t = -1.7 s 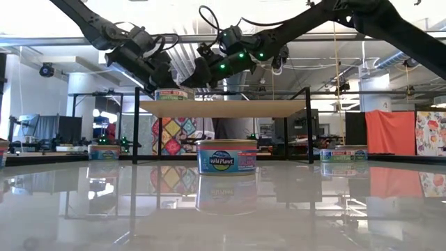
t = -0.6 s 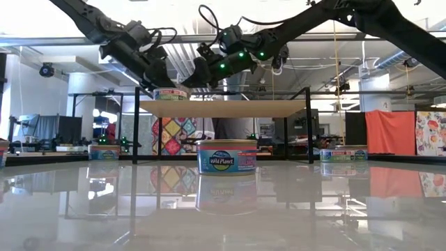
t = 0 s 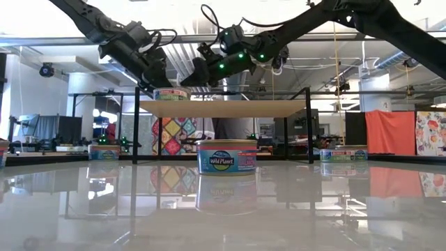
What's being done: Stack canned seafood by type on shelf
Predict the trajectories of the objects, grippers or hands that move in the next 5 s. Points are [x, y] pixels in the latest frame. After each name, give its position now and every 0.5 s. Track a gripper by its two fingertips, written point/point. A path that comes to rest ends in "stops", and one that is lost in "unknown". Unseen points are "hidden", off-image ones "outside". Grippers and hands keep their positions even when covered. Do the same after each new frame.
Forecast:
robot's left gripper: [170, 97]/[176, 95] [171, 96]/[177, 93] [170, 96]/[176, 94] [164, 91]/[171, 90] [159, 94]/[167, 96] [160, 95]/[167, 95] [153, 89]/[161, 93] [155, 96]/[163, 99] [159, 94]/[165, 97] [154, 91]/[162, 95] [163, 82]/[169, 85]
robot's right gripper: [180, 82]/[180, 83] [183, 88]/[183, 88] [183, 88]/[183, 88] [187, 74]/[187, 74] [194, 94]/[195, 94] [191, 92]/[191, 92] [191, 93]/[192, 93] [193, 96]/[193, 96] [198, 98]/[198, 98] [203, 94]/[203, 94] [218, 66]/[218, 66]

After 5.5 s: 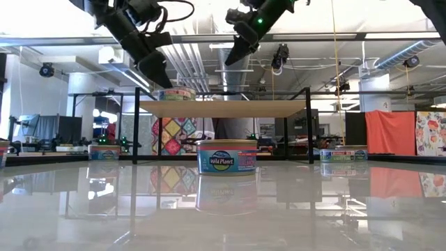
robot's left gripper: [167, 86]/[172, 91] [167, 75]/[172, 79] [162, 74]/[167, 78] [155, 78]/[160, 83] [158, 82]/[164, 88] [159, 87]/[165, 94] [158, 86]/[164, 93] [159, 86]/[165, 92] [160, 86]/[165, 92] [163, 87]/[169, 93] [167, 87]/[173, 94]
robot's right gripper: [225, 63]/[225, 63] [224, 63]/[224, 63] [220, 71]/[220, 71] [199, 86]/[199, 86] [194, 99]/[194, 99] [188, 96]/[189, 96] [187, 89]/[187, 89] [185, 89]/[185, 89] [189, 91]/[189, 91] [190, 83]/[190, 83] [192, 88]/[192, 88]

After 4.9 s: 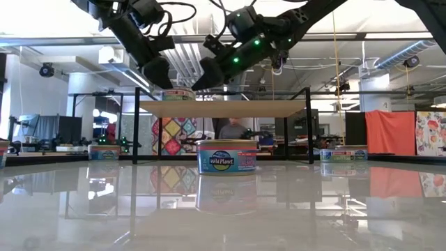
robot's left gripper: [167, 87]/[173, 94] [168, 87]/[174, 93] [167, 86]/[174, 93] [167, 86]/[173, 93] [167, 85]/[173, 92] [165, 80]/[171, 87] [173, 44]/[175, 43] [154, 33]/[141, 8] [148, 84]/[130, 62] [153, 142]/[138, 129] [140, 171]/[117, 168]
robot's right gripper: [192, 88]/[192, 88] [190, 88]/[190, 88] [196, 89]/[196, 89] [193, 97]/[193, 97] [193, 95]/[193, 95] [199, 80]/[199, 80] [207, 69]/[207, 69] [202, 57]/[202, 57] [231, 85]/[231, 85] [263, 101]/[263, 101] [266, 104]/[266, 104]

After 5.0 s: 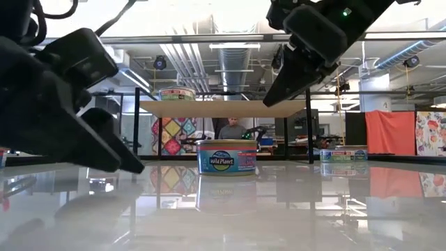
blue and pink salmon can: [226, 158] [226, 158] [226, 158] [226, 158] [226, 158] [233, 158] [240, 158] stops
robot's left gripper: [140, 171]/[117, 168] [144, 155]/[137, 154] [166, 156]/[170, 154] [180, 165]/[189, 174] [211, 172]/[219, 184] [227, 171]/[235, 182] [229, 174]/[240, 183] [203, 165]/[208, 174] [181, 158]/[185, 164] [188, 151]/[195, 156] [186, 158]/[194, 165]
robot's right gripper: [266, 104]/[266, 104] [272, 114]/[272, 114] [268, 127]/[268, 126] [278, 137]/[274, 132] [264, 141]/[263, 137] [268, 147]/[267, 142] [289, 150]/[286, 145] [299, 148]/[290, 144] [295, 147]/[284, 147] [283, 110]/[274, 121] [254, 88]/[251, 100]

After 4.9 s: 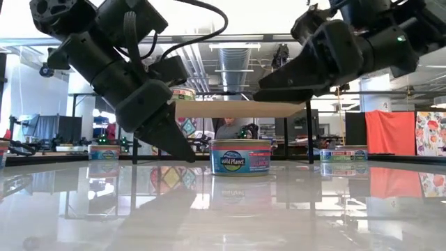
blue and pink salmon can: [240, 158] [240, 158] [240, 158] [240, 158] [242, 136] [244, 108] [246, 81] [248, 81] [250, 88] [255, 93] [260, 93]
robot's left gripper: [187, 155]/[195, 160] [187, 163]/[195, 171] [180, 163]/[188, 173] [181, 156]/[193, 166] [198, 156]/[215, 165] [202, 158]/[219, 170] [184, 166]/[198, 181] [177, 179]/[194, 193] [167, 184]/[185, 197] [165, 184]/[183, 196] [166, 182]/[185, 192]
robot's right gripper: [259, 87]/[253, 98] [257, 108]/[255, 116] [301, 157]/[292, 155] [297, 168]/[288, 164] [245, 169]/[243, 162] [238, 161]/[240, 160] [243, 103]/[242, 110] [243, 73]/[253, 72] [247, 98]/[256, 99] [249, 100]/[256, 100] [263, 102]/[266, 104]

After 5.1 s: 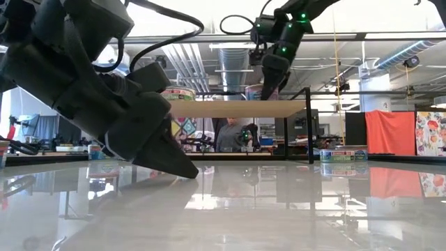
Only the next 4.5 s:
blue and pink salmon can: [261, 93] [259, 93] [258, 93] [255, 93] [251, 93] [251, 93] [252, 93] [251, 94] [252, 97] [256, 99]
robot's left gripper: [165, 179]/[183, 188] [210, 64]/[224, 54] [235, 63]/[245, 56] [250, 75]/[256, 73] [256, 84]/[256, 84] [251, 93]/[251, 93] [250, 77]/[251, 77] [209, 32]/[209, 32] [193, 47]/[193, 47] [198, 50]/[199, 50]
robot's right gripper: [262, 101]/[265, 104] [260, 100]/[260, 102] [258, 103]/[259, 106] [256, 102]/[257, 105] [251, 100]/[252, 103] [260, 99]/[259, 102] [269, 80]/[270, 79] [247, 83]/[251, 87] [247, 93]/[248, 93] [250, 97]/[251, 97]

